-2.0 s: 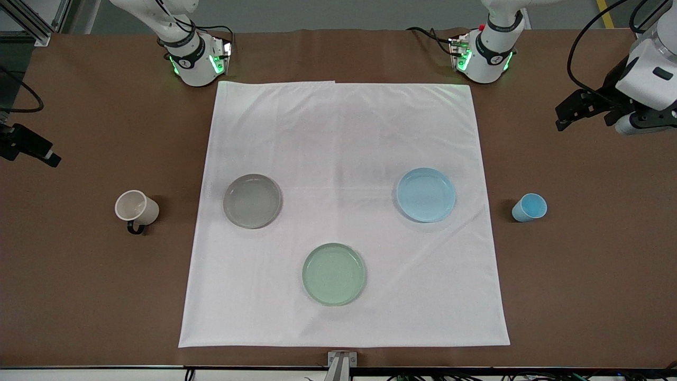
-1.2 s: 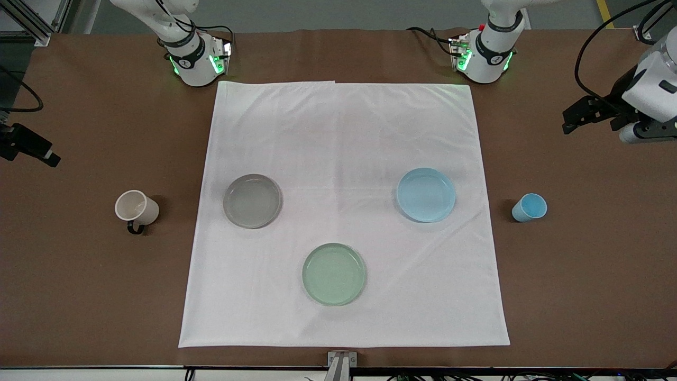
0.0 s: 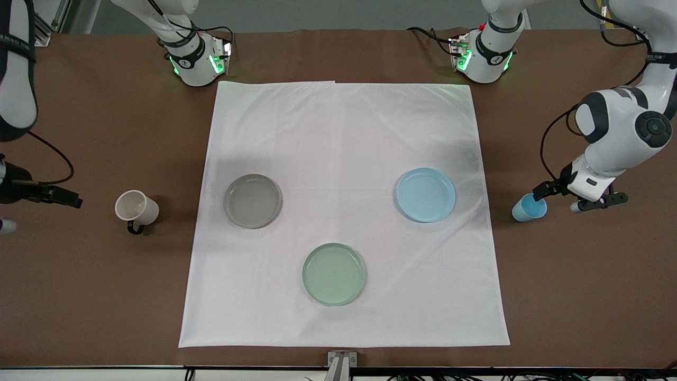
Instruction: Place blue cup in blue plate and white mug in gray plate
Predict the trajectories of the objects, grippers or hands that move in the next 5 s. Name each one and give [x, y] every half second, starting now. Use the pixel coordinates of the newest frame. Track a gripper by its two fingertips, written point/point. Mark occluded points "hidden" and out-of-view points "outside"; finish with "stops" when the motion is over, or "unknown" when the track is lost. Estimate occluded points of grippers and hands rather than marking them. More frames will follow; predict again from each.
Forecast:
blue cup: [529, 207] [529, 208] [513, 205] [470, 196] [439, 191] stops
white mug with black handle: [136, 210] [136, 210] [136, 210] [136, 210] [136, 210] [140, 207] [148, 202] [155, 197] [188, 190] [235, 186] [246, 197]
robot's left gripper: [537, 199]/[562, 193] [534, 210]/[544, 207] [530, 209]/[530, 208] [471, 194]/[472, 193] [445, 192]/[446, 191] [439, 203]/[456, 193] [461, 215]/[491, 200] [535, 198]/[575, 187] [579, 147]/[628, 139] [604, 130]/[652, 125] [597, 129]/[644, 125]
robot's right gripper: [41, 198]/[78, 203] [81, 234]/[114, 233] [105, 238]/[133, 236] [121, 230]/[143, 229] [126, 227]/[141, 226] [126, 228]/[137, 227] [129, 228]/[135, 228] [133, 224]/[139, 223] [213, 202]/[218, 198] [255, 194]/[258, 188] [268, 201]/[269, 195]

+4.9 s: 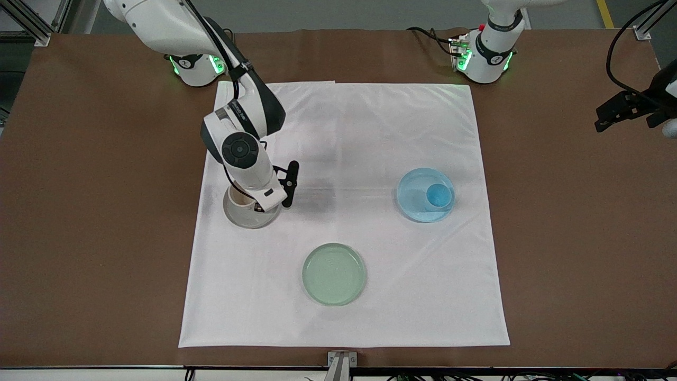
robot's left gripper: [599, 128]/[646, 124] [593, 129]/[640, 126] [561, 124]/[607, 124] [554, 125]/[599, 126] [553, 125]/[598, 126] [554, 125]/[599, 126] [555, 125]/[599, 126] [557, 129]/[602, 130] [561, 130]/[606, 131] stops
robot's right gripper: [268, 199]/[269, 193] [269, 202]/[270, 197] [268, 203]/[268, 197] [267, 204]/[267, 195] [261, 211]/[262, 183] [210, 202]/[220, 169] [154, 207]/[177, 176] [77, 209]/[111, 183] [81, 196]/[121, 190] [59, 176]/[101, 178] [35, 162]/[77, 167]

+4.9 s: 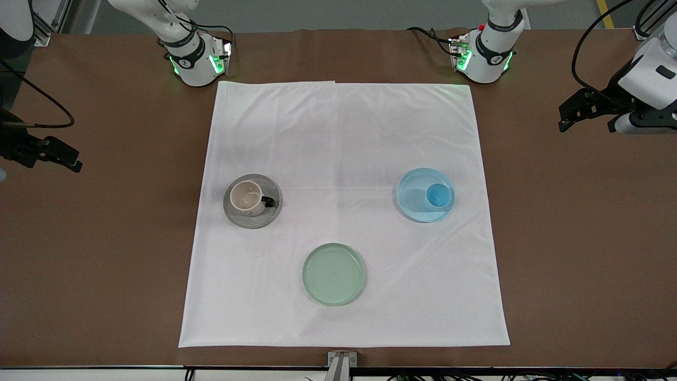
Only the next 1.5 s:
robot's left gripper: [563, 128]/[608, 128] [567, 123]/[613, 123] [574, 124]/[620, 123] [578, 123]/[624, 122]
robot's right gripper: [36, 164]/[78, 168] [21, 155]/[64, 160] stops

